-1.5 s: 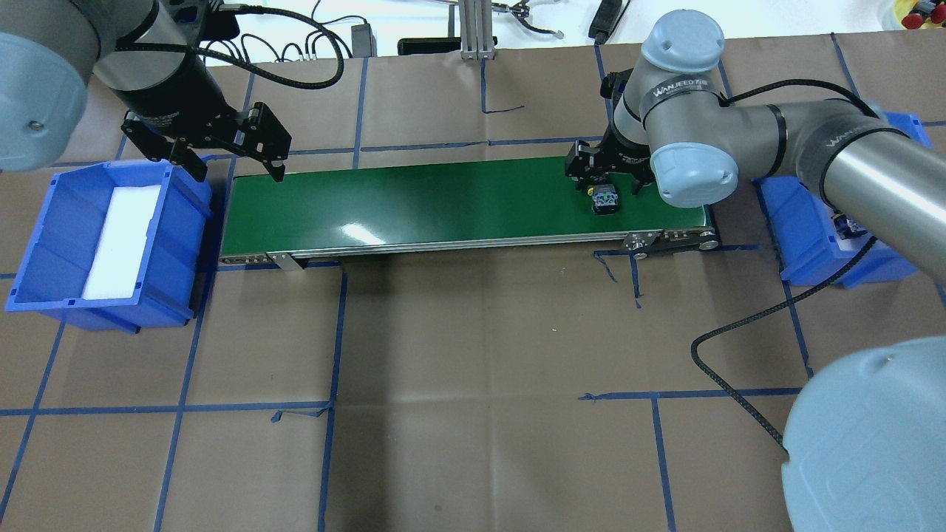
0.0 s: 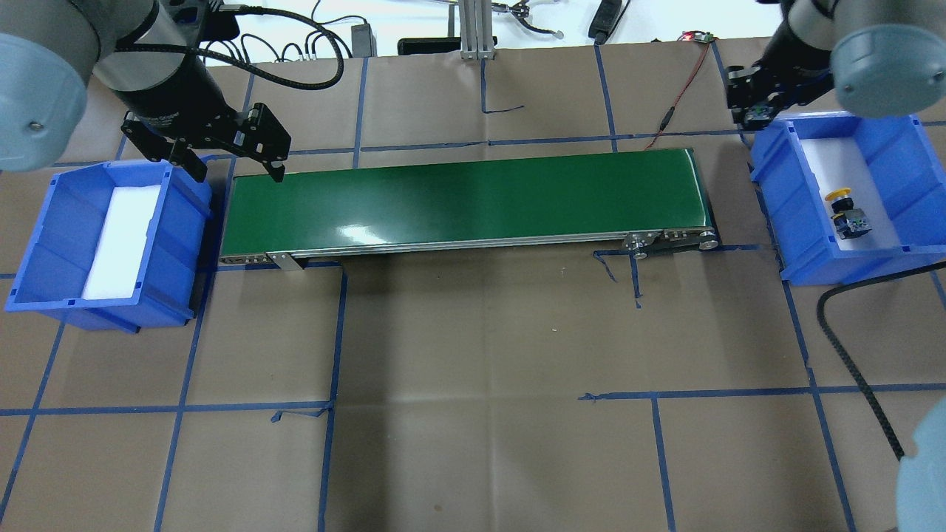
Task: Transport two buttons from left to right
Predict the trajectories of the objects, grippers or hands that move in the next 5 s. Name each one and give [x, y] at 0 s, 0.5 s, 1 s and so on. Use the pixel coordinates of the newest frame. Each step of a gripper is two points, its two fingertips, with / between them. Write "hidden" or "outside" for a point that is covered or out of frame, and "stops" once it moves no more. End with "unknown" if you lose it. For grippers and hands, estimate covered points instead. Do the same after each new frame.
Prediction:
red-capped push button: [755, 114] [860, 115] [850, 143] [835, 156] [826, 163] stops
robot's right gripper: [740, 116]/[767, 115] [856, 120]/[884, 116] [844, 153]/[868, 150] [829, 163]/[852, 160] [821, 170]/[843, 168] [800, 160]/[841, 157] [811, 140]/[861, 136] [842, 99]/[902, 94] [783, 90]/[852, 81] [699, 124]/[777, 125] [677, 158]/[759, 162]

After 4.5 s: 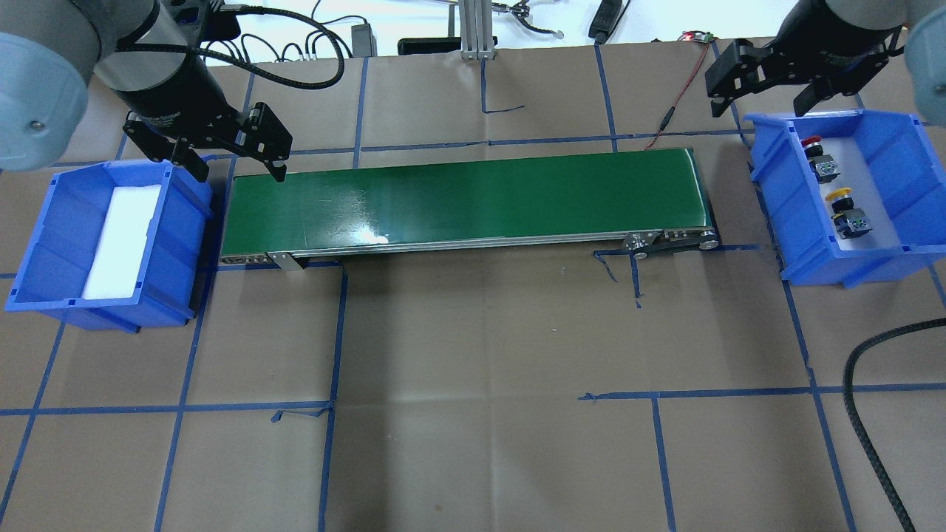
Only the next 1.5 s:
robot's right gripper: [700, 123]/[778, 124] [677, 158]/[759, 161] [673, 158]/[753, 162] [672, 152]/[752, 156]

